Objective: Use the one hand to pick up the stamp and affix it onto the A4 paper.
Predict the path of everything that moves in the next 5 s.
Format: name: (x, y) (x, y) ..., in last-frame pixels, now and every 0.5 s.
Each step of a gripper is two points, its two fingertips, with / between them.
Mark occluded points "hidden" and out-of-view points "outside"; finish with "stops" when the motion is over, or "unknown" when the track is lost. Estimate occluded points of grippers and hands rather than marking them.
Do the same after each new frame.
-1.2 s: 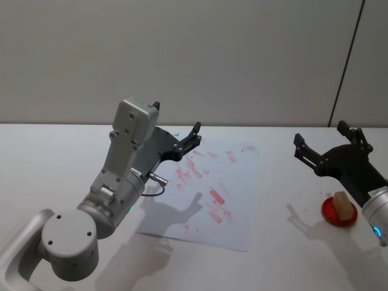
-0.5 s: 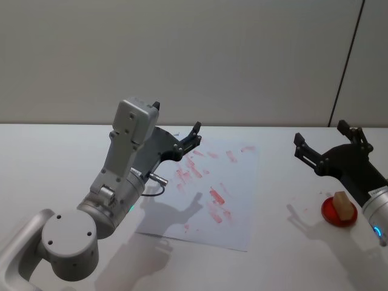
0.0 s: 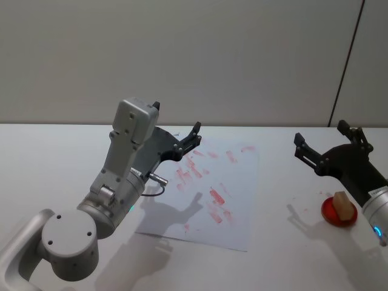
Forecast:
wooden stamp: (343, 206) (343, 206) (343, 206) (343, 206) (343, 206) (343, 206) (343, 206) (339, 206) (338, 201) (315, 175) (275, 160)
robot's right gripper: (296, 140)/(337, 127) (309, 137)/(349, 126) (321, 160)/(361, 152) (330, 189)/(371, 183) (331, 203)/(371, 197) (321, 207)/(359, 200) (318, 207)/(348, 201) (325, 205)/(338, 203) (327, 199)/(335, 197) (306, 170)/(314, 167) (262, 154)/(270, 150)

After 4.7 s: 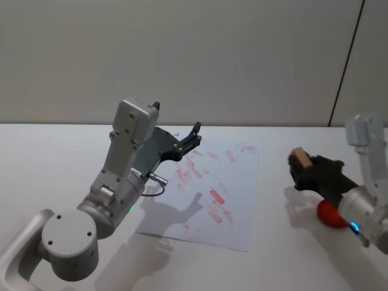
wooden stamp: (303, 164) (257, 157) (216, 175) (207, 196) (204, 196) (212, 164) (220, 133) (280, 144) (318, 167) (332, 184) (338, 196)
white paper with red marks: (202, 188) (202, 188) (202, 188) (201, 189) (199, 189) (198, 184) (196, 179) stops
robot's right gripper: (290, 161)/(298, 158) (246, 154)/(253, 151) (207, 176)/(213, 171) (199, 202)/(204, 197) (197, 201)/(202, 195) (189, 168)/(194, 162) (209, 129)/(216, 125) (273, 143)/(280, 140) (308, 167)/(316, 164) (322, 184)/(331, 182) (327, 198)/(335, 195)

